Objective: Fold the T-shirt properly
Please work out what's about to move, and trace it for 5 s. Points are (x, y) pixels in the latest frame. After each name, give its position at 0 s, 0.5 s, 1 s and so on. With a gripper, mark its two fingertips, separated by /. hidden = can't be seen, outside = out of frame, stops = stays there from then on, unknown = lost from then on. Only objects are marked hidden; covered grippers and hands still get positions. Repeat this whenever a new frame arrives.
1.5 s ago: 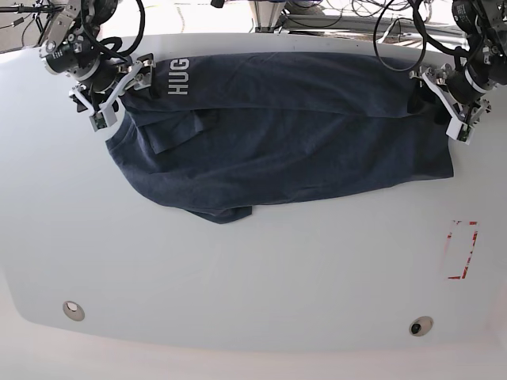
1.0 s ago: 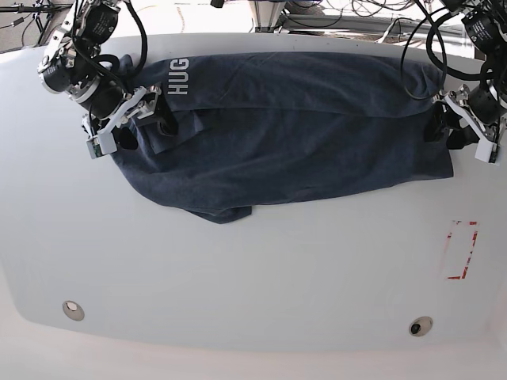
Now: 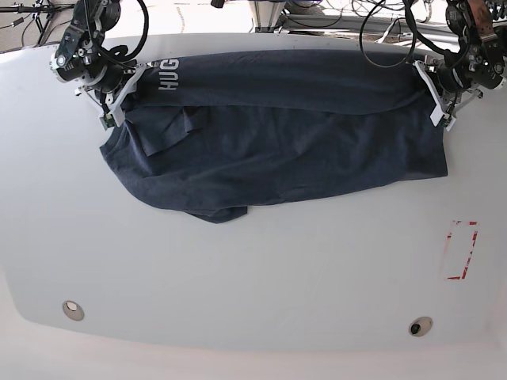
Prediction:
navy T-shirt with white lettering: (271, 129) (261, 141) (250, 153) (247, 159) (247, 160) (247, 161) (247, 161) (248, 163) (249, 168) stops
robot's left gripper: (423, 100)/(415, 97) (397, 143)/(391, 140) (405, 152)/(398, 148) (419, 177)/(412, 172) (418, 177)/(411, 172) (425, 174)/(418, 169) (426, 174)/(418, 169) (425, 174)/(418, 169) (421, 173)/(413, 168) (406, 167)/(399, 161) (375, 159)/(368, 154)
robot's right gripper: (137, 96)/(132, 97) (120, 113)/(115, 115) (119, 113)/(113, 115) (129, 146)/(95, 154) (160, 149)/(125, 160) (179, 146)/(147, 156) (166, 152)/(164, 152) (159, 167)/(157, 167) (157, 188)/(156, 188) (173, 190)/(163, 193) (123, 172)/(89, 178)

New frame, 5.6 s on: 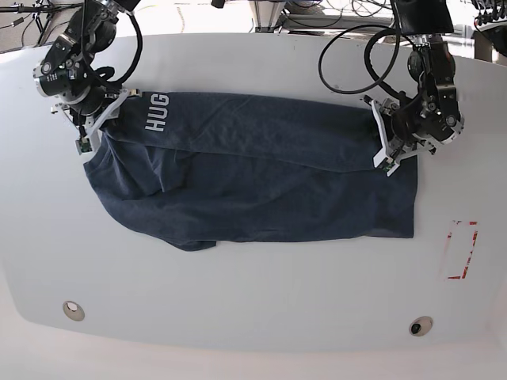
navy T-shirt with white lettering: (249, 169) (253, 166) (255, 162) (255, 162) (255, 162) (257, 161) (258, 161) (251, 160) (248, 157) (250, 150) (250, 150)
robot's left gripper: (379, 141)/(372, 137) (391, 144)/(385, 139) (392, 144)/(386, 139) (390, 144)/(384, 139) (391, 143)/(385, 138) (391, 138)/(384, 134) (397, 120)/(391, 114) (439, 117)/(432, 112) (439, 116)/(432, 111) (454, 161)/(446, 157) (450, 210)/(430, 203)
robot's right gripper: (119, 122)/(108, 123) (101, 115)/(92, 116) (54, 117)/(45, 118) (104, 131)/(94, 132) (151, 114)/(141, 115) (128, 101)/(119, 102) (115, 111)/(108, 113) (112, 110)/(104, 111) (112, 100)/(104, 101) (112, 129)/(95, 133) (119, 187)/(85, 192)

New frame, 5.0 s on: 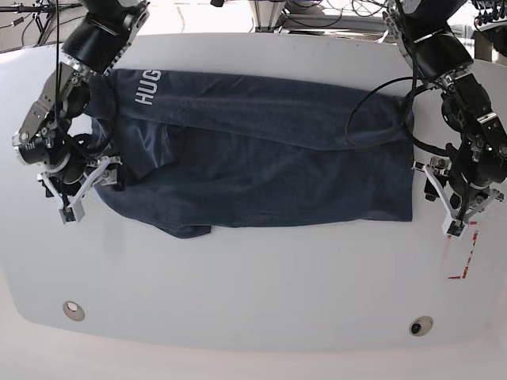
navy T-shirt with white lettering: (250, 150) (250, 150) (250, 150) (251, 150) (251, 150) (251, 150) (251, 150) (251, 150) (252, 159) (254, 169) (251, 163)
robot's left gripper: (450, 210)/(430, 203) (442, 220)/(416, 212) (443, 210)/(418, 202) (435, 213)/(410, 206) (422, 224)/(394, 227) (414, 220)/(387, 224) (415, 217)/(389, 225) (376, 220)/(374, 220) (381, 223)/(380, 223) (395, 242)/(393, 242) (398, 230)/(396, 229)
robot's right gripper: (119, 187)/(85, 192) (113, 227)/(90, 223) (131, 213)/(109, 209) (140, 205)/(130, 203) (136, 203)/(133, 203) (144, 204)/(142, 204) (144, 204)/(142, 204) (144, 204)/(142, 204) (138, 212)/(136, 212) (130, 222)/(128, 222) (119, 216)/(116, 216)

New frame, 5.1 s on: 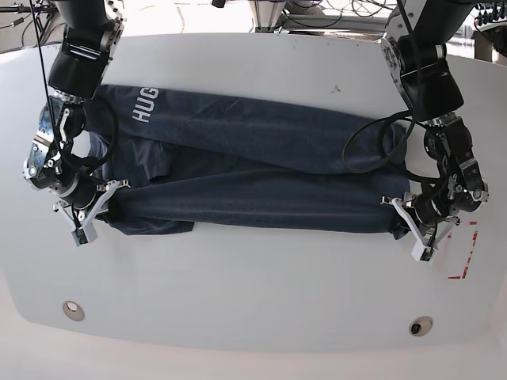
navy T-shirt with white lettering: (250, 162) (250, 159) (249, 155) (248, 151) (247, 148) (246, 146) (246, 146) (246, 146) (247, 148) (250, 152) (255, 155)
robot's left gripper: (398, 234)/(396, 233) (396, 237)/(394, 236) (393, 236)/(392, 235) (401, 232)/(395, 230) (402, 231)/(401, 230) (411, 231)/(397, 225) (414, 238)/(391, 238) (391, 231)/(370, 234) (377, 233)/(377, 233) (383, 262)/(382, 262) (403, 255)/(402, 255)
robot's right gripper: (118, 218)/(116, 219) (116, 203)/(114, 204) (119, 182)/(116, 183) (120, 170)/(117, 171) (121, 150)/(119, 151) (130, 142)/(128, 143) (135, 143)/(132, 144) stops

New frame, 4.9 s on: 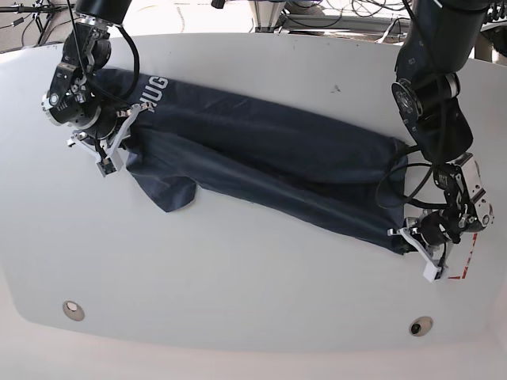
navy T-shirt with white lettering: (253, 155) (258, 151) (256, 140) (255, 135) (255, 135) (254, 135) (254, 134) (255, 133) (253, 130) stops
robot's left gripper: (398, 255)/(397, 255) (421, 236)/(420, 236) (420, 204)/(419, 203) (420, 187)/(411, 185) (435, 218)/(410, 212) (398, 203)/(374, 194) (395, 173)/(372, 162) (402, 171)/(383, 162) stops
robot's right gripper: (134, 144)/(132, 145) (136, 145)/(133, 146) (136, 145)/(133, 146) (135, 144)/(132, 145) (135, 148)/(131, 149) (145, 149)/(124, 158) (141, 142)/(129, 147) (132, 138)/(131, 139) (131, 121)/(128, 122) (146, 133)/(104, 148) (169, 173)/(135, 179)

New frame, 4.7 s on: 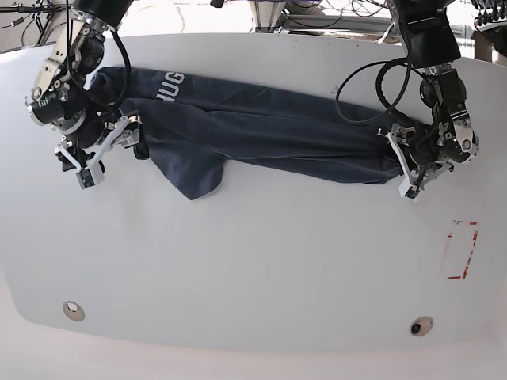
navy T-shirt with white lettering: (252, 130) (252, 130) (252, 130) (252, 131) (252, 130) (252, 128) (252, 127) (252, 127) (254, 127) (259, 129) (263, 133)
robot's left gripper: (402, 171)/(384, 162) (402, 171)/(384, 162) (402, 171)/(384, 162) (402, 171)/(384, 162) (402, 171)/(384, 162) (402, 171)/(384, 162) (402, 171)/(384, 162) (402, 171)/(384, 162) (405, 170)/(387, 161) (412, 161)/(394, 153) (416, 154)/(398, 146)
robot's right gripper: (146, 158)/(107, 169) (175, 178)/(143, 182) (207, 170)/(175, 178) (196, 180)/(191, 181) (191, 196)/(190, 196) (195, 145)/(194, 145) (197, 121)/(184, 128) (177, 127)/(148, 137) (175, 117)/(172, 118) (142, 117)/(138, 118) (129, 131)/(125, 133)

